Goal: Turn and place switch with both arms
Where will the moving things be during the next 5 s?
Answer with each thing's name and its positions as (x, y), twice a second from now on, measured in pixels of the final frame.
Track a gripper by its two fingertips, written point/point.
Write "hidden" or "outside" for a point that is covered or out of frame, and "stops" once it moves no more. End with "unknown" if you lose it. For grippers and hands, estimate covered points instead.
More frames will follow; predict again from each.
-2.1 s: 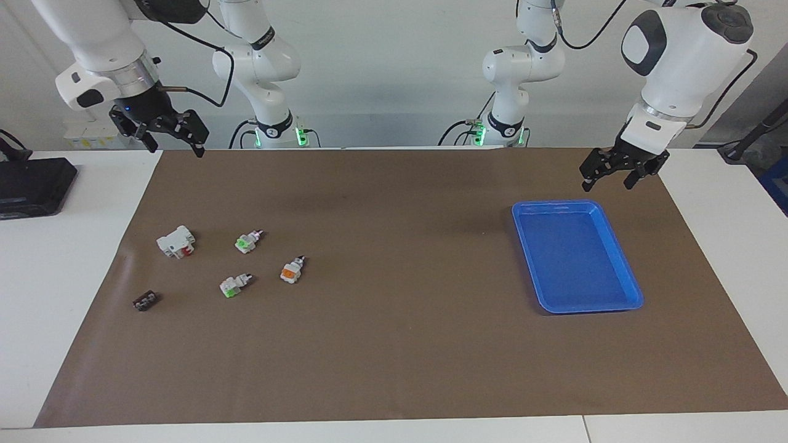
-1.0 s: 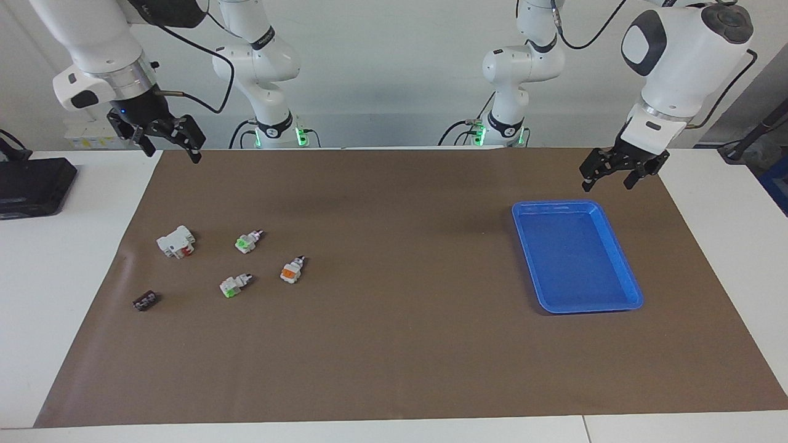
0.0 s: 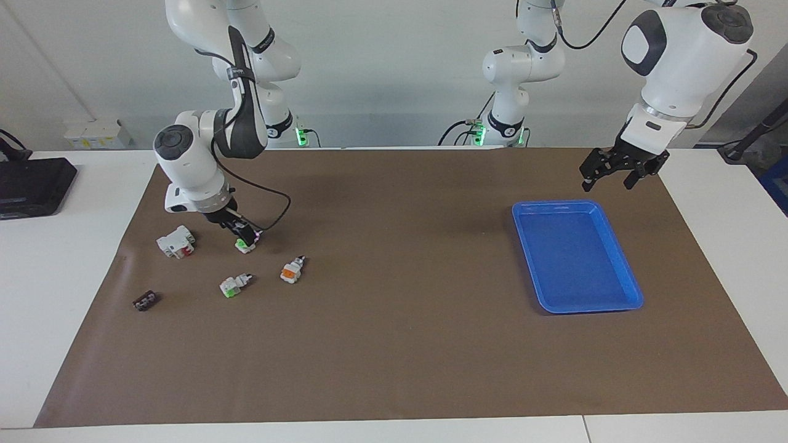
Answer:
white and green switch with black knob: (249, 241) (249, 240) (248, 239) (254, 233) (294, 214) (388, 189) (450, 171) (475, 162) (480, 159) (480, 161) (477, 165)
robot's left gripper: (588, 188)/(627, 185) (588, 188)/(627, 185) (588, 188)/(627, 185) (588, 188)/(627, 185) (588, 188)/(627, 185) (588, 188)/(627, 185) (588, 188)/(627, 185) (582, 186)/(621, 184) (557, 177)/(588, 183) (544, 164)/(566, 178) (531, 155)/(549, 172)
robot's right gripper: (227, 227)/(250, 244) (231, 232)/(250, 251) (237, 234)/(252, 248) (248, 233)/(256, 241) (287, 213)/(291, 224) (387, 186)/(388, 199) (455, 167)/(454, 179) (476, 161)/(475, 172) (483, 154)/(483, 165) (481, 157)/(482, 168) (477, 162)/(477, 173)

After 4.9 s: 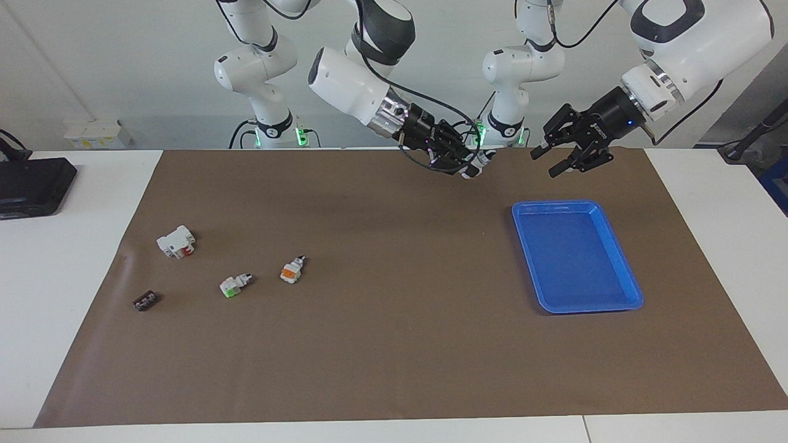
robot's left gripper: (534, 156)/(551, 173) (507, 145)/(525, 164) (495, 140)/(512, 159) (493, 139)/(508, 157) (492, 141)/(507, 159) (487, 148)/(501, 164) (488, 151)/(494, 157) (489, 152)/(492, 156) stops

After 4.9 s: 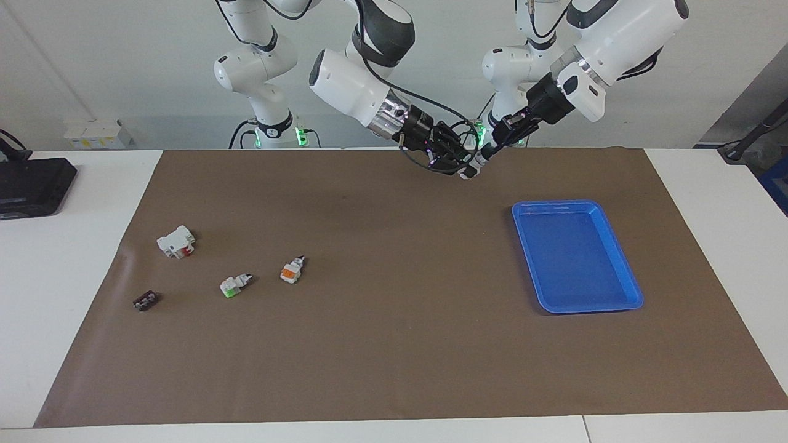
white and green switch with black knob: (473, 166) (472, 166) (472, 168) (471, 171) (478, 175) (547, 192) (592, 207) (601, 230) (601, 237) (577, 229) (577, 229)
robot's left gripper: (485, 153)/(487, 153) (485, 154)/(486, 152) (486, 155)/(486, 152) (487, 158)/(485, 155) (493, 163)/(491, 160) (563, 182)/(562, 179) (610, 195)/(610, 192) (611, 223)/(612, 221) (612, 231)/(614, 227) (618, 234)/(630, 218) (613, 222)/(632, 208)
robot's right gripper: (475, 162)/(475, 173) (474, 163)/(474, 174) (475, 163)/(475, 174) (474, 165)/(475, 177) (474, 151)/(475, 175) (455, 160)/(464, 176) (358, 198)/(384, 205) (256, 206)/(294, 212) (201, 174)/(244, 181) (181, 148)/(225, 155) (173, 152)/(217, 158)

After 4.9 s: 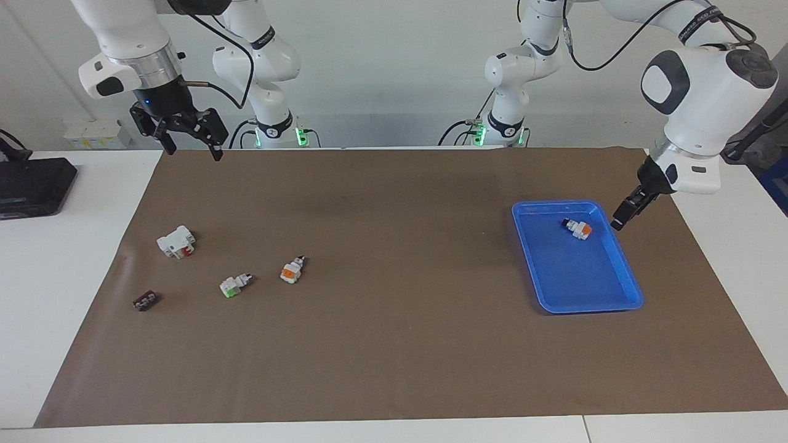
robot's left gripper: (617, 226)/(635, 211) (594, 194)/(621, 186) (563, 179)/(593, 175) (581, 177)/(621, 175) (584, 179)/(625, 176) (589, 185)/(630, 182) (598, 189)/(639, 185) (597, 189)/(639, 185) (598, 189)/(639, 185) (603, 189)/(643, 185) (593, 189)/(634, 186)

